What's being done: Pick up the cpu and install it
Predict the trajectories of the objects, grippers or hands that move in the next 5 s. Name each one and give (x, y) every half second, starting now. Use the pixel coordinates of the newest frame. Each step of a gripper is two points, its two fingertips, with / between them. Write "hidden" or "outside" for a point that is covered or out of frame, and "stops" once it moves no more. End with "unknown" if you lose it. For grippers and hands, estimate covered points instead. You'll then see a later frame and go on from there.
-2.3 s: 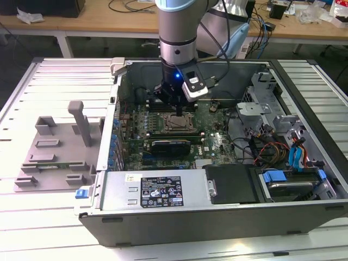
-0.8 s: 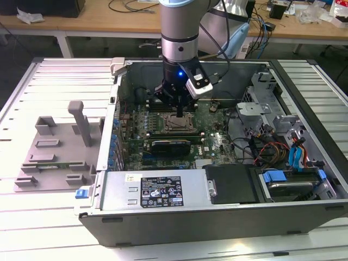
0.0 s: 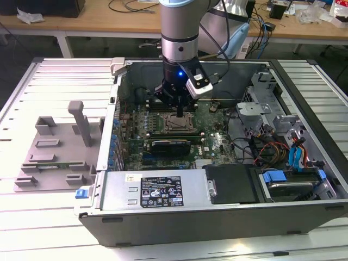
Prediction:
gripper: (180, 116)/(180, 116) (180, 116)/(180, 116) (180, 115)/(180, 115) (181, 118)/(180, 118) (181, 122)/(181, 122) (181, 125)/(181, 125) (176, 126)/(176, 126) (173, 128)/(173, 128) (173, 131)/(173, 131) (172, 130)/(172, 130) (172, 125)/(172, 125)

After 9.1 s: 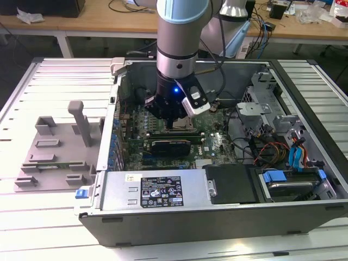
gripper: (170, 127)/(169, 127) (170, 129)/(169, 129) (168, 129)/(168, 129) (167, 130)/(167, 130) (167, 130)/(167, 130) (166, 130)/(166, 130) (166, 131)/(166, 131) (165, 131)/(165, 131) stops

